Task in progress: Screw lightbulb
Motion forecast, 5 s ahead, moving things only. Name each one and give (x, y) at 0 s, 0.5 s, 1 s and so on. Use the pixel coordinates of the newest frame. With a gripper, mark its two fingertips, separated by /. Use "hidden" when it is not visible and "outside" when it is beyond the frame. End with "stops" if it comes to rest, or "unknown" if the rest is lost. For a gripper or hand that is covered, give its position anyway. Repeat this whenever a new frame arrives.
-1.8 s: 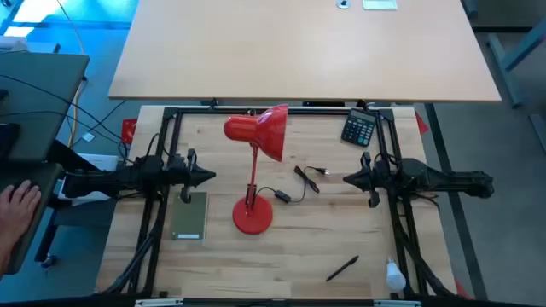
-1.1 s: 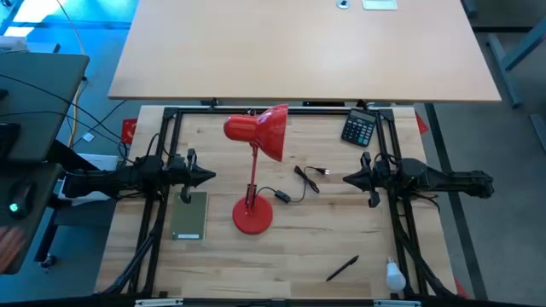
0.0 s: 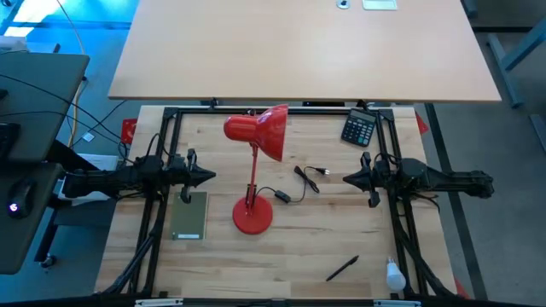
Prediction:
robot's left gripper: (216, 175)/(216, 176) (216, 175)/(216, 176) (216, 175)/(216, 176) (216, 175)/(216, 176) (216, 175)/(216, 175) (216, 175)/(216, 175) (216, 175)/(216, 176) (216, 175)/(216, 176) (216, 175)/(216, 176) (212, 169)/(212, 169) (190, 138)/(190, 139)
robot's right gripper: (342, 179)/(342, 179) (342, 179)/(342, 179) (342, 179)/(342, 179) (342, 179)/(342, 179) (342, 179)/(342, 179) (342, 179)/(342, 179) (342, 179)/(342, 179) (359, 150)/(359, 150) (372, 133)/(372, 133) (341, 120)/(341, 120) (320, 122)/(320, 122)

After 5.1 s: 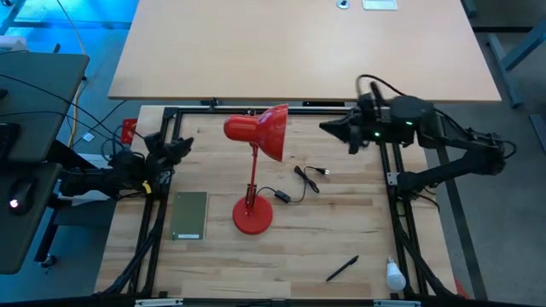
white light bulb: (395, 275) (395, 275) (395, 275) hidden hidden hidden hidden hidden (366, 246) stops
robot's left gripper: (195, 140)/(194, 141) (209, 143)/(208, 146) (211, 148)/(211, 151) (212, 150)/(212, 153) (212, 152)/(213, 155) stops
robot's right gripper: (317, 129)/(318, 129) (363, 219)/(369, 210) (379, 248)/(391, 242) (405, 279)/(408, 276) (404, 278)/(404, 278) (398, 282)/(398, 282) (369, 263)/(369, 263) (357, 251)/(357, 251) (361, 253)/(368, 246) (361, 252)/(373, 239) (358, 252)/(367, 238)

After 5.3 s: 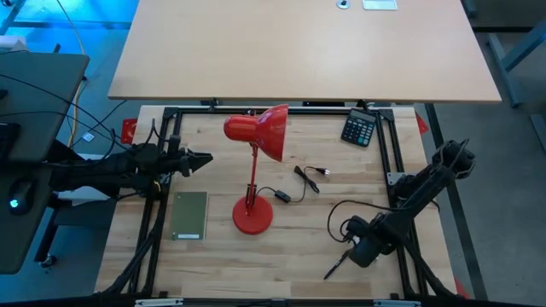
white light bulb: (365, 248) (368, 251) (371, 254) (352, 216) (333, 169) (332, 137) (332, 130) (319, 92) (307, 54) (291, 50) (285, 49)
robot's left gripper: (212, 156)/(214, 158) (211, 158)/(214, 160) (211, 157)/(213, 160) (210, 144)/(211, 147) (217, 129)/(220, 137) (220, 116)/(222, 124) (215, 109)/(217, 115) (205, 101)/(205, 107) (219, 70)/(224, 86) (246, 70)/(247, 92) (257, 65)/(264, 88)
robot's right gripper: (360, 251)/(369, 236) (361, 252)/(371, 239) (364, 252)/(372, 242) (351, 228)/(360, 219) (331, 146)/(341, 146) (338, 131)/(343, 134) (336, 128)/(343, 131) (337, 77)/(347, 71) (314, 45)/(318, 34) (301, 43)/(304, 30) (291, 48)/(294, 36)

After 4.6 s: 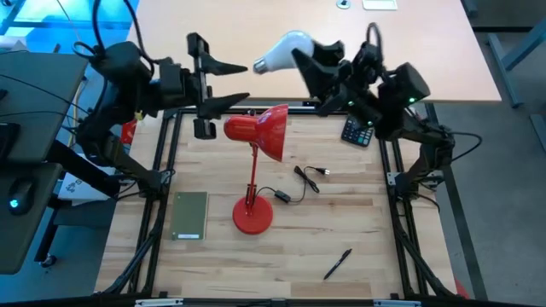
white light bulb: (286, 52) (285, 48) (282, 51) (275, 58) (272, 64) (272, 66) (271, 68) (271, 70) stops
robot's left gripper: (248, 69)/(250, 92) (256, 62)/(264, 84) (250, 61)/(260, 84) (258, 59)/(268, 80) (259, 67)/(268, 88) (258, 64)/(268, 85) (258, 66)/(268, 87) (258, 66)/(268, 87) (260, 71)/(266, 85) (260, 72)/(266, 84) (258, 67)/(265, 80)
robot's right gripper: (294, 48)/(297, 35) (291, 47)/(294, 35) (290, 46)/(293, 35) (283, 53)/(286, 42) (281, 58)/(283, 46) (279, 61)/(281, 49) (279, 62)/(281, 50) (279, 64)/(280, 51) (280, 63)/(281, 51) (281, 64)/(282, 50) (304, 62)/(307, 43)

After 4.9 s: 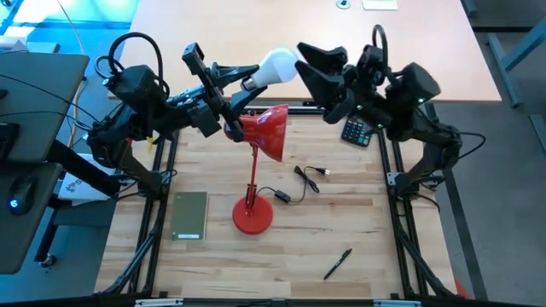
white light bulb: (271, 69) (250, 76) (231, 122) (212, 189) (211, 227) (236, 213) (240, 209) (237, 210) (246, 203) (253, 198) (254, 196)
robot's left gripper: (260, 70)/(266, 82) (230, 57)/(237, 72) (228, 115)/(229, 129) (205, 183)/(202, 196) (201, 228)/(197, 240) (230, 209)/(230, 219) (228, 206)/(226, 219) (227, 204)/(224, 217) (237, 199)/(234, 211) (244, 191)/(243, 203) (247, 185)/(246, 197)
robot's right gripper: (297, 61)/(300, 43) (330, 73)/(329, 54) (314, 129)/(312, 99) (313, 155)/(320, 124) (294, 214)/(301, 191) (287, 229)/(292, 203) (267, 224)/(270, 193) (260, 223)/(263, 190) (259, 218)/(262, 186) (258, 216)/(261, 184) (256, 209)/(259, 180)

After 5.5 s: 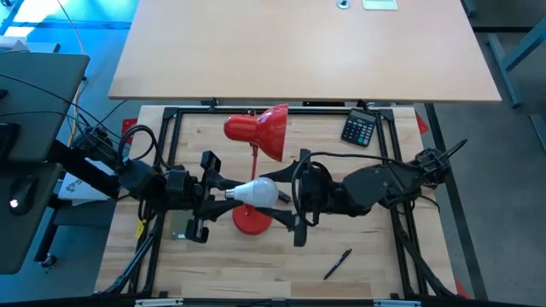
robot's left gripper: (247, 185)/(245, 197) (246, 185)/(244, 197) (246, 186)/(244, 198) (246, 190)/(244, 202) (251, 197)/(249, 209) (251, 195)/(249, 207) (253, 190)/(252, 201) stops
robot's right gripper: (256, 211)/(259, 182) (258, 208)/(263, 180) (259, 216)/(262, 185) (261, 227)/(264, 186) (264, 233)/(267, 194) (261, 218)/(268, 180) (259, 218)/(265, 179) (254, 214)/(260, 177) (254, 210)/(259, 180) stops

